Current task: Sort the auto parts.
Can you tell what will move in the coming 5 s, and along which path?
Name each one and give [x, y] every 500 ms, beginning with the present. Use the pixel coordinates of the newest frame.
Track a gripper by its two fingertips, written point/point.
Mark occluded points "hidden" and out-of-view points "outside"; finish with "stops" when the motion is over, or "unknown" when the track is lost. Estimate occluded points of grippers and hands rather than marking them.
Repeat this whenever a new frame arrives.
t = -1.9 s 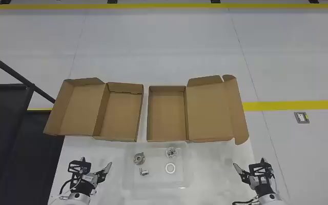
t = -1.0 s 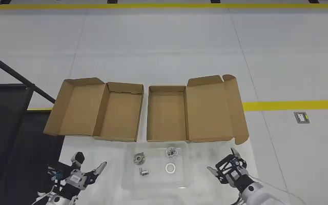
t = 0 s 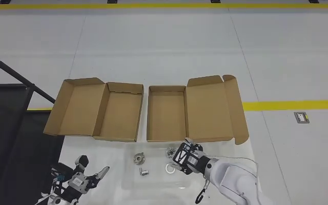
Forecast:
round silver perforated hub: [171, 153] hidden hidden hidden hidden [174, 153] [158, 146] [155, 138] [162, 118] [167, 112] [170, 116]
robot's right gripper: [172, 168]/[189, 138] [161, 167]/[177, 138] [160, 168]/[180, 146] [161, 165]/[182, 146] [163, 164]/[184, 146] [166, 158]/[180, 147] [155, 148]/[164, 138] [152, 144]/[161, 134] [159, 114]/[169, 109] [163, 115]/[172, 111] [160, 119]/[180, 112]

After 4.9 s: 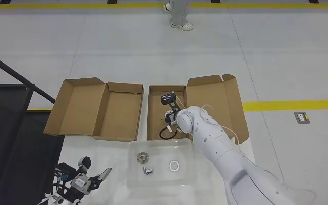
flat silver ring: [174, 166] [174, 166] hidden hidden hidden [174, 166] [174, 166] [174, 166] [169, 162] [161, 149] [157, 139]
robot's right gripper: [161, 119]/[178, 113] [148, 116]/[169, 103] [141, 145]/[157, 119] [154, 177]/[161, 142] [168, 183]/[168, 150] [174, 172]/[175, 154] [174, 167]/[177, 153] [173, 167]/[176, 154] [173, 159]/[173, 159] [159, 136]/[159, 136] [161, 132]/[161, 132]

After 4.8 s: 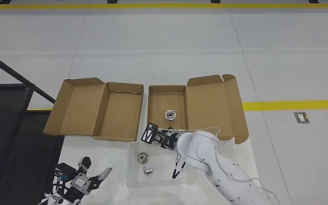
flat silver ring: [158, 140] [157, 136] [156, 131] [159, 131] stops
robot's left gripper: [88, 157]/[113, 171] [88, 157]/[113, 171] [88, 157]/[113, 171] [88, 157]/[113, 171] [88, 157]/[113, 171] [82, 155]/[108, 166] [95, 149]/[120, 165] [107, 142]/[131, 163] [122, 142]/[141, 172] [154, 149]/[154, 184] [151, 150]/[150, 184]
robot's right gripper: [159, 134]/[159, 134] [158, 119]/[158, 119] [157, 125]/[157, 125] [160, 129]/[161, 128] [156, 127]/[161, 121] [146, 117]/[150, 111] [139, 118]/[143, 109] [145, 146]/[159, 113] [149, 153]/[162, 116] [172, 174]/[184, 132] [172, 175]/[184, 132]

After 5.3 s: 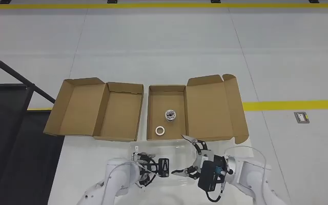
small metal elbow fitting: hidden [148, 171] [148, 171] [148, 171] [150, 169] [149, 156] hidden hidden [121, 109] [118, 109] hidden
robot's left gripper: [152, 152]/[150, 185] [154, 161]/[153, 178] [153, 165]/[152, 178] [152, 166]/[151, 179] [152, 171]/[152, 172] [157, 154]/[157, 155] [152, 143]/[152, 144] [137, 115]/[137, 116] [123, 110]/[123, 111] [116, 107]/[124, 110] [121, 99]/[133, 105]

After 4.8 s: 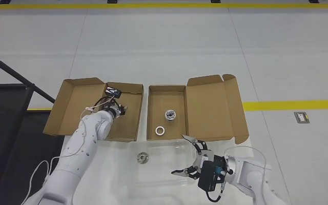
robot's left gripper: [113, 101]/[130, 107] [133, 102]/[144, 113] [147, 131]/[150, 164] [146, 135]/[148, 168] [148, 146]/[147, 167] [146, 149]/[146, 163] [146, 149]/[146, 162] [147, 154]/[147, 161] [148, 154]/[148, 162] [146, 152]/[146, 162] [146, 155]/[146, 159]
robot's right gripper: [172, 175]/[184, 132] [175, 175]/[188, 134] [182, 169]/[196, 131] stops

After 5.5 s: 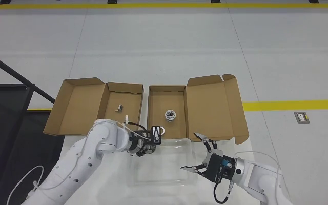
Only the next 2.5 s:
grey metal flange: [148, 148] [140, 138] [133, 127] [125, 116] stops
robot's left gripper: [152, 145]/[152, 150] [148, 133]/[148, 139] [132, 115]/[134, 119] [126, 114]/[129, 117] [126, 111]/[134, 118] [129, 100]/[144, 116]

